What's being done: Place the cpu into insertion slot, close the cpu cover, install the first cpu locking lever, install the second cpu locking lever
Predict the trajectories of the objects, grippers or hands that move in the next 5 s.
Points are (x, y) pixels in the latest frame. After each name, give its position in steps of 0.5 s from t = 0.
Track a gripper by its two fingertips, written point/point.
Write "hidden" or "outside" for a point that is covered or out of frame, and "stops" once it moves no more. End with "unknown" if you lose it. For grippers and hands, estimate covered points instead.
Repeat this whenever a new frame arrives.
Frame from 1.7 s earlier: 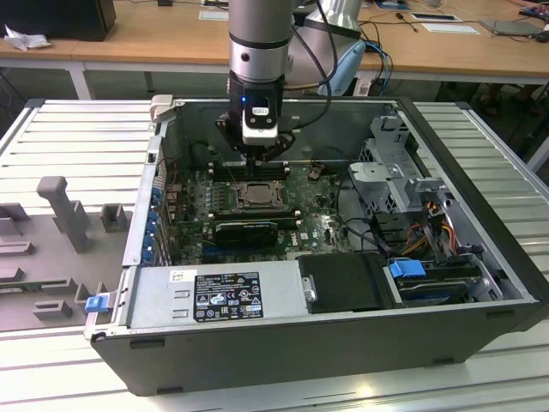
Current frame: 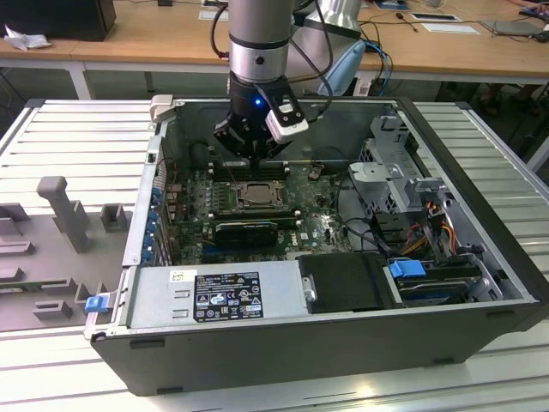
gripper: (254, 175)/(254, 175) (250, 173)/(250, 173) (244, 173)/(243, 173) (241, 173)/(241, 173) (239, 173)/(238, 173) (237, 173)/(237, 173) (235, 173)/(235, 173) (232, 173)/(232, 173) (223, 174)/(223, 174) (216, 171)/(216, 171) (215, 165)/(215, 165)

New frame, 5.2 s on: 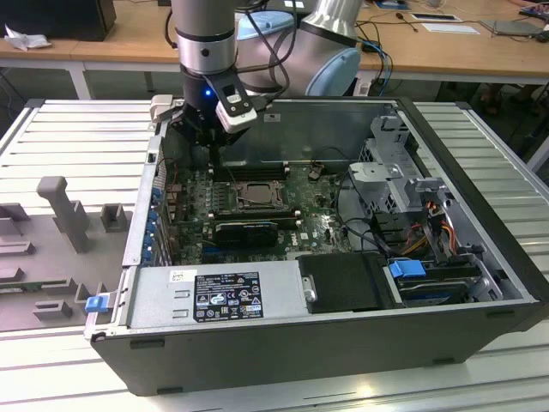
thin metal cpu locking lever: (229, 170) (231, 169) (234, 170) (239, 171) (244, 173) (250, 174) (254, 175) stops
gripper: (215, 163)/(215, 163) (219, 163)/(218, 163) (225, 163)/(225, 163) (232, 163)/(232, 163) (242, 162)/(242, 162) (248, 162)/(248, 162) (251, 162)/(251, 162) stops

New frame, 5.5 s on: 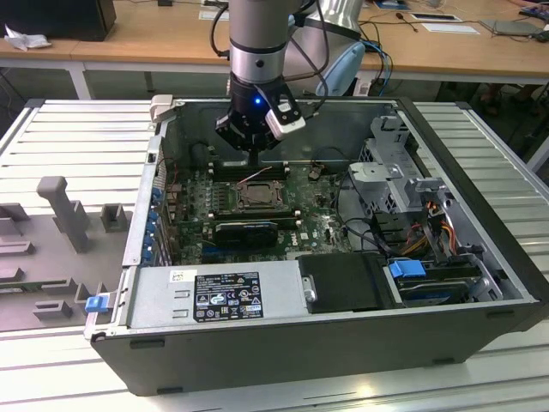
gripper: (253, 166)/(253, 166) (253, 167)/(253, 167) (253, 167)/(253, 167) (254, 170)/(254, 170) (256, 170)/(255, 170) (258, 169)/(258, 169) (262, 171)/(262, 171) (264, 173)/(264, 173) stops

